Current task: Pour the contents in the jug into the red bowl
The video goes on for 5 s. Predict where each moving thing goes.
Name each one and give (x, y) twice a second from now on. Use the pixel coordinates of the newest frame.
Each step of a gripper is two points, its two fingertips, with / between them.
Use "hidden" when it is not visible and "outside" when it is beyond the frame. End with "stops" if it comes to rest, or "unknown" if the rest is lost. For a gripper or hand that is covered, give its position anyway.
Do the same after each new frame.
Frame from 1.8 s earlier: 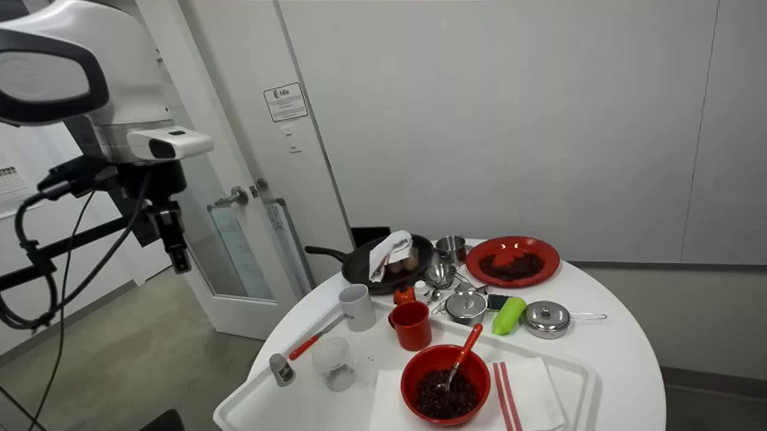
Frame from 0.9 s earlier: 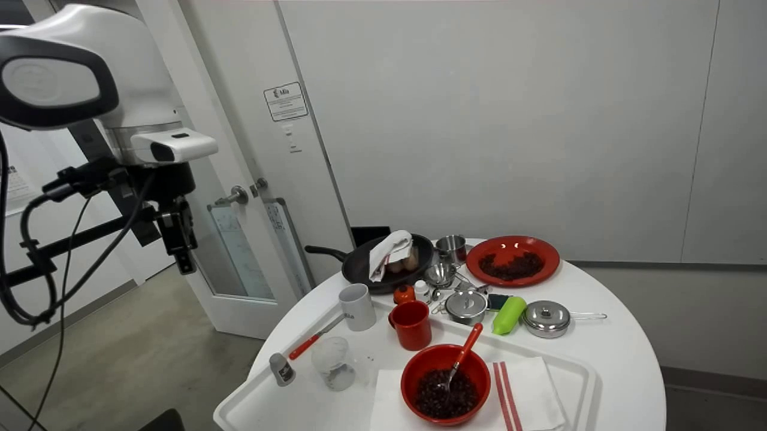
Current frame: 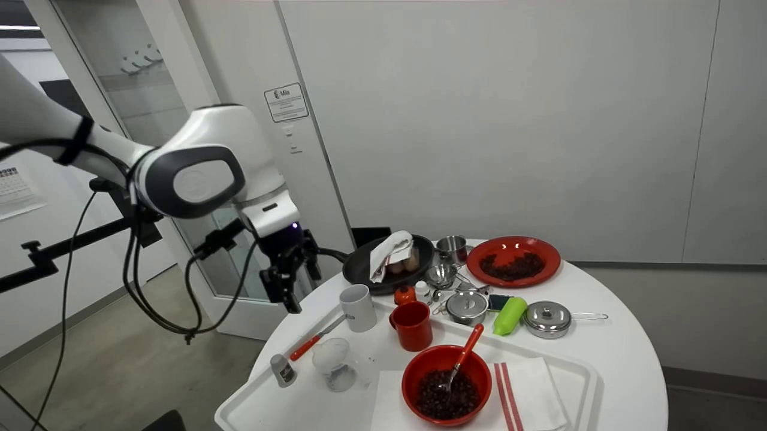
clear plastic measuring jug: (336, 363) (336, 363) (336, 363) (336, 363) (336, 363) (336, 363) (336, 363) (336, 362) (345, 348) (372, 318) (408, 324)
gripper: (298, 311)/(318, 280) (333, 351)/(359, 322) (336, 351)/(362, 323) (340, 358)/(364, 329) (335, 351)/(352, 321) (338, 366)/(355, 336) (341, 373)/(358, 344) (348, 369)/(356, 358) (358, 350)/(363, 342) (390, 318)/(394, 309) (417, 311)/(421, 303)

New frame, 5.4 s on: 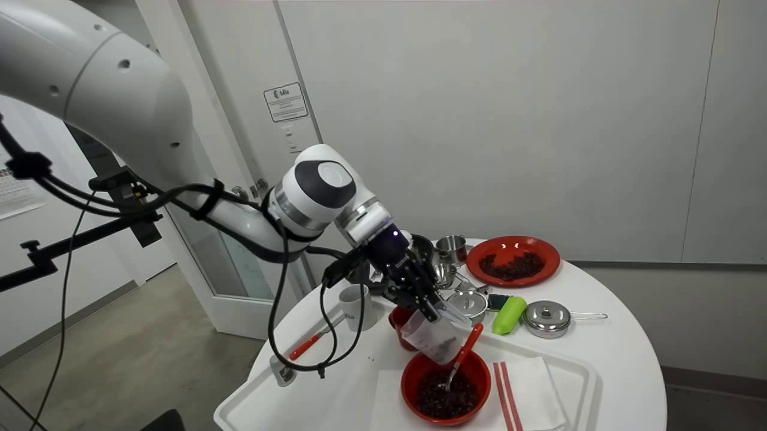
clear plastic measuring jug: (436, 333) (476, 348) (485, 340) (468, 329) (463, 321) (458, 313) (462, 317) (458, 313) (434, 313) (400, 324) (366, 335)
gripper: (439, 320)/(444, 311) (473, 331)/(480, 322) (470, 317)/(480, 308) (442, 298)/(454, 290) (433, 285)/(444, 279) (428, 280)/(441, 275) (445, 287)/(456, 284) (452, 281)/(461, 279) (439, 282)/(445, 280) (423, 298)/(424, 294) (389, 319)/(389, 313)

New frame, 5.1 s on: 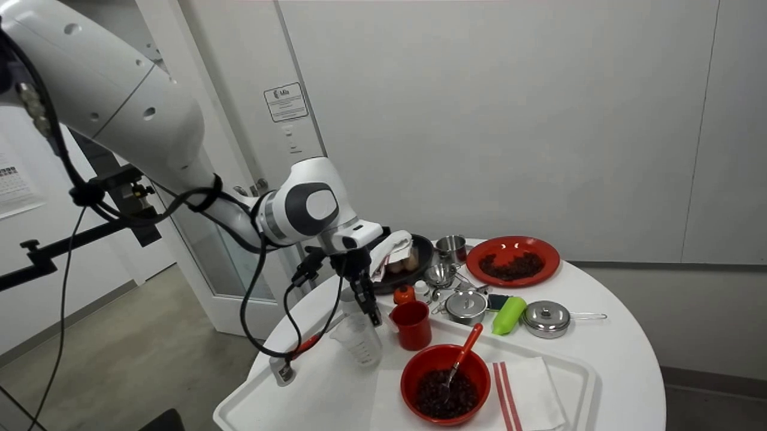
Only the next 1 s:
clear plastic measuring jug: (357, 338) (322, 352) (329, 362)
gripper: (379, 325)/(379, 319) (338, 345)/(338, 339) (351, 360)/(353, 353)

